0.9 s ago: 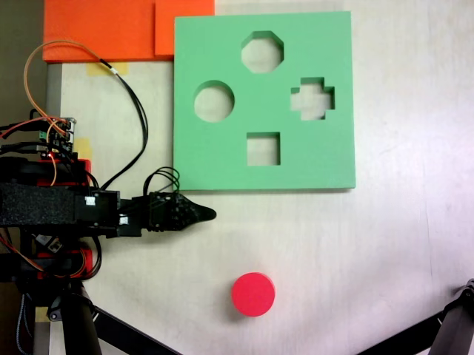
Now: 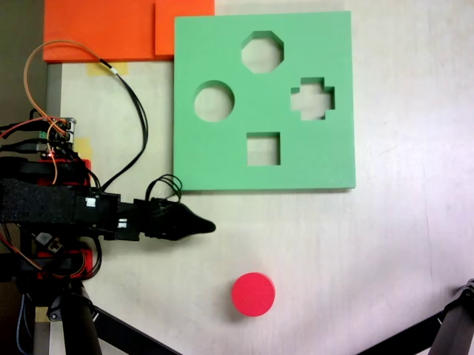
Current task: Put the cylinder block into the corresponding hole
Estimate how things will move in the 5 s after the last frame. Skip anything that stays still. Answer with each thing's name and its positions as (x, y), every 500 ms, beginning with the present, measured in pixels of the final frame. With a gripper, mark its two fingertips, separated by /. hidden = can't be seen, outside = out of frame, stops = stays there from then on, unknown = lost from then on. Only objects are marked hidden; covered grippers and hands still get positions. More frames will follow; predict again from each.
red cylinder block: (253, 294) (253, 294) (253, 294) (253, 294) (258, 292) (263, 290) (263, 275) (247, 206) (228, 151) (209, 100) (209, 89)
gripper: (174, 220)/(198, 219) (210, 234)/(215, 230) (202, 243)/(210, 239) (237, 260)/(244, 257) (263, 273)/(271, 272) (276, 280)/(283, 279) (279, 277)/(284, 276) (270, 209)/(263, 200) (215, 110)/(206, 96) (203, 98)/(201, 76) (207, 97)/(208, 73)

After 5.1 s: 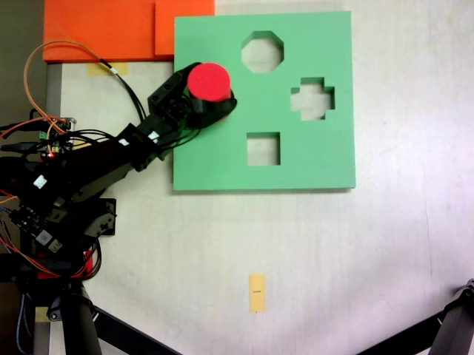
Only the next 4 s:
gripper: (208, 96)/(209, 72) (211, 96)/(213, 71) (211, 100)/(212, 77) (198, 121)/(197, 90) (199, 107)/(188, 89) (244, 173)/(243, 165) (193, 221)/(209, 221) (173, 216)/(197, 215) (173, 216)/(197, 215)

